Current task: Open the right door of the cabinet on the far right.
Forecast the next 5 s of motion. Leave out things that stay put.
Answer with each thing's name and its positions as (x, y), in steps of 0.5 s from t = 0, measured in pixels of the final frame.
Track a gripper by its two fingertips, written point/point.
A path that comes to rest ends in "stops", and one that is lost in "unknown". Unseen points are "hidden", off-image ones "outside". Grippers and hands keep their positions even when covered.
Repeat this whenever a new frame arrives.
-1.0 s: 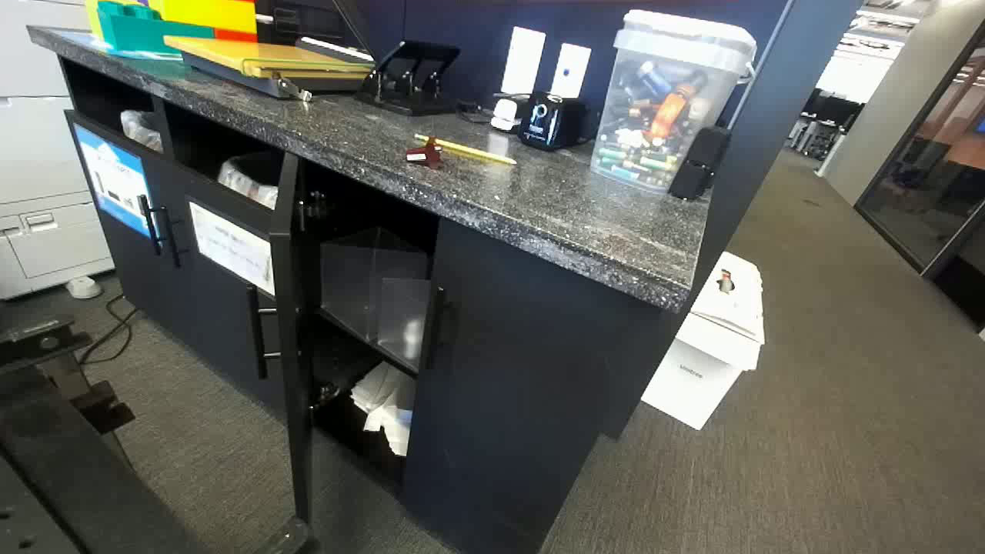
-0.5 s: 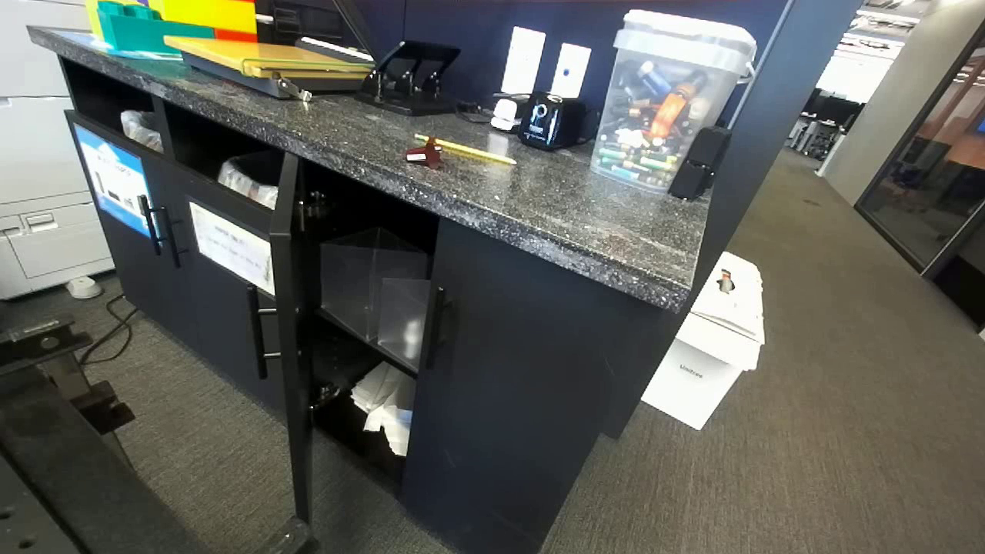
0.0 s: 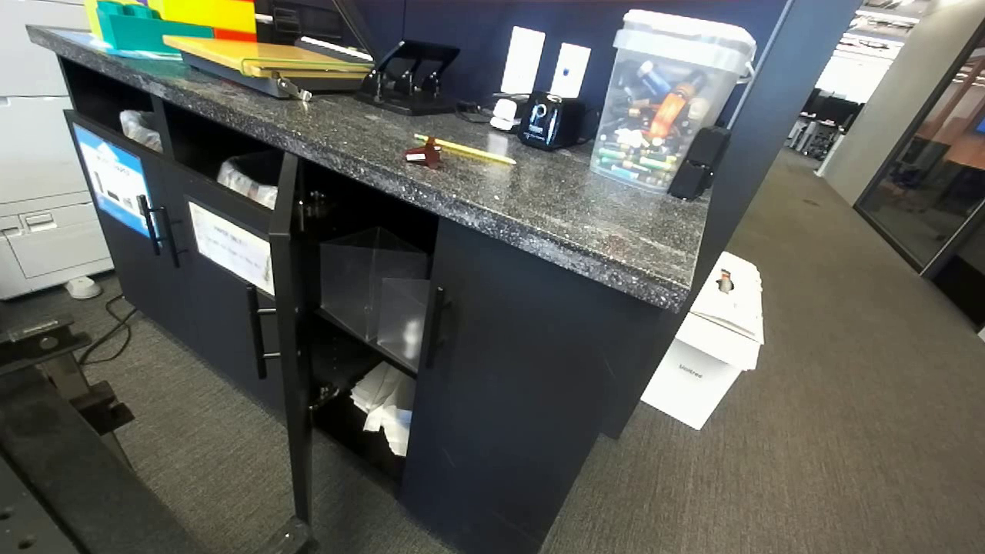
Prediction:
black cabinet door with bar handle: (512, 391) (512, 391) (512, 391) (512, 391) (512, 391) (512, 391) (512, 391) (512, 391) (512, 391) (513, 395) (516, 413)
black two-finger robot gripper: outside outside (297, 250)/(472, 321) (341, 293)/(465, 351) (370, 287)/(466, 331) (377, 301)/(460, 342) (395, 310)/(462, 340) (405, 316)/(455, 339) (414, 323)/(447, 337) (422, 338)/(441, 346) (426, 388)/(447, 397)

